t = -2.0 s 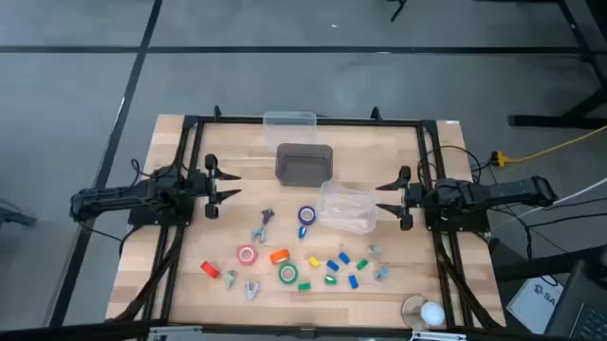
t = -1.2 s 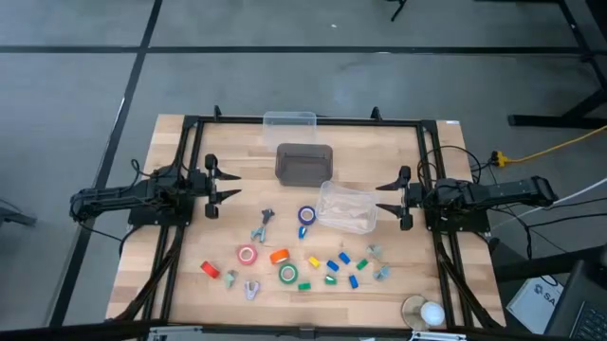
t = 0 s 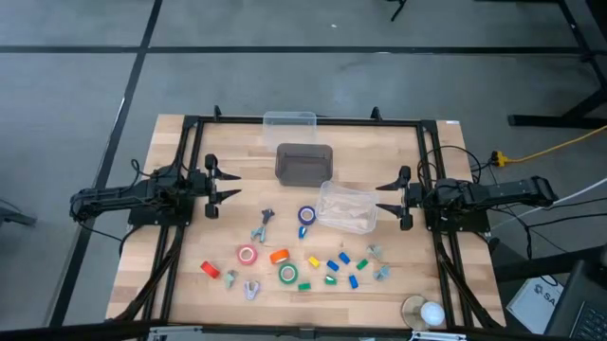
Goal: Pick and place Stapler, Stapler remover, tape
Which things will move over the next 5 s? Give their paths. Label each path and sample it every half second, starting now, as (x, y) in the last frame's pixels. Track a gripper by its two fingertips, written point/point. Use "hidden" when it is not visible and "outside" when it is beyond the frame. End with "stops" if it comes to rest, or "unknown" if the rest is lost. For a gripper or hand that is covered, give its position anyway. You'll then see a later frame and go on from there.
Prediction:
robot's right gripper: (376, 204)/(376, 189) (376, 205)/(376, 189) (375, 212)/(374, 196) (355, 241)/(354, 226) (350, 261)/(349, 245) (384, 289)/(382, 275) (384, 265)/(384, 250) (384, 258)/(384, 245) (380, 251)/(381, 239) stops

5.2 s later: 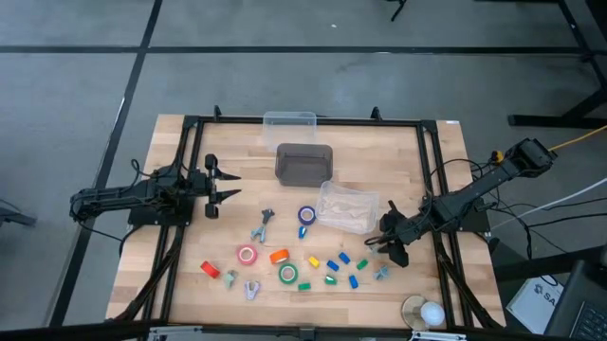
pale green staple remover: (374, 251) (373, 250) (373, 250) (373, 250) (370, 246) (361, 240) (352, 226) (352, 210) (360, 206) (367, 204) (356, 208)
robot's right gripper: (378, 251)/(378, 244) (378, 248)/(378, 247) (377, 250)/(378, 243) (376, 246)/(376, 241) (374, 245)/(374, 244) (365, 248)/(365, 248) (353, 222)/(353, 222) (356, 214)/(356, 214) (361, 211)/(361, 211) (369, 208)/(370, 207) (368, 211)/(370, 207)

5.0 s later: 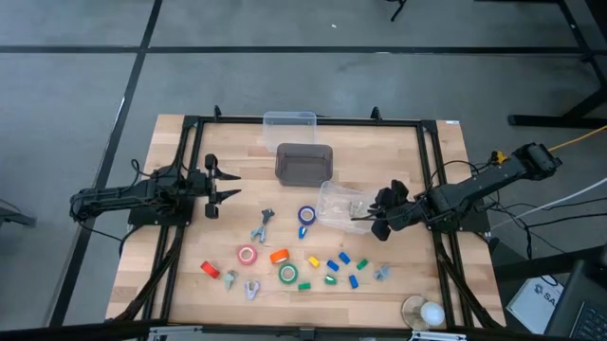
robot's right gripper: (368, 211)/(370, 207) (364, 211)/(366, 206) (364, 218)/(365, 213) (369, 236)/(369, 230) (376, 251)/(376, 245) (382, 258)/(382, 252) (387, 274)/(387, 269) (394, 283)/(395, 277) (392, 283)/(392, 274) (388, 280)/(390, 269) (387, 275)/(388, 269)

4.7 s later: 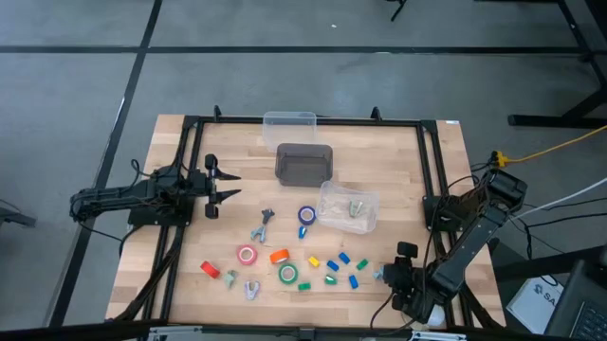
light blue staple remover: (381, 273) (380, 274) (377, 269) (373, 263) (364, 249) (356, 234) (358, 223) (361, 216) (358, 210) (361, 215) (363, 220)
robot's right gripper: (387, 278)/(388, 267) (387, 272)/(387, 270) (386, 269)/(386, 268) (382, 262)/(382, 262) (371, 247)/(371, 247) (363, 230)/(363, 230) (367, 218)/(367, 218) (369, 214)/(369, 214) (368, 209)/(368, 209) (368, 209)/(369, 206) (359, 221)/(361, 214)

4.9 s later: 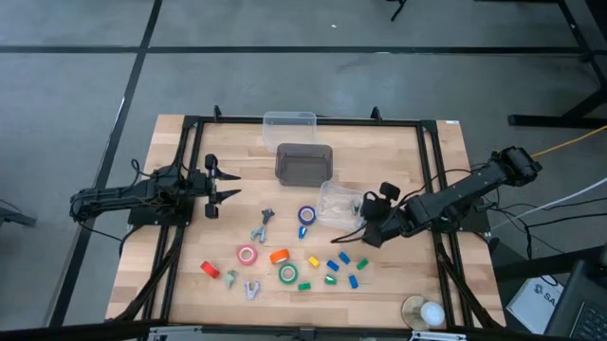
robot's right gripper: (364, 215)/(366, 208) (357, 241)/(358, 232) (361, 260)/(361, 252) (360, 267)/(360, 266) (361, 275)/(361, 274) (365, 271)/(365, 266) (368, 271)/(366, 260) (372, 264)/(370, 254) (366, 267)/(363, 257) (362, 268)/(358, 258) (361, 268)/(360, 264)

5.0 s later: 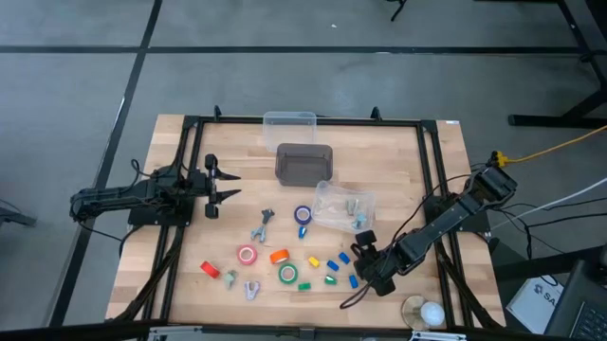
small green block: hidden hidden hidden (325, 233) (324, 228) (317, 193) (315, 166) (316, 161) (318, 160) (320, 159) hidden
robot's right gripper: (361, 268)/(360, 264) (360, 268)/(359, 264) (341, 257)/(340, 252) (318, 223)/(317, 217) (335, 248)/(331, 245) (311, 192)/(310, 187) (313, 168)/(315, 163) (315, 164)/(317, 160) (317, 162)/(319, 158) (319, 161)/(320, 157) (320, 152)/(324, 146)

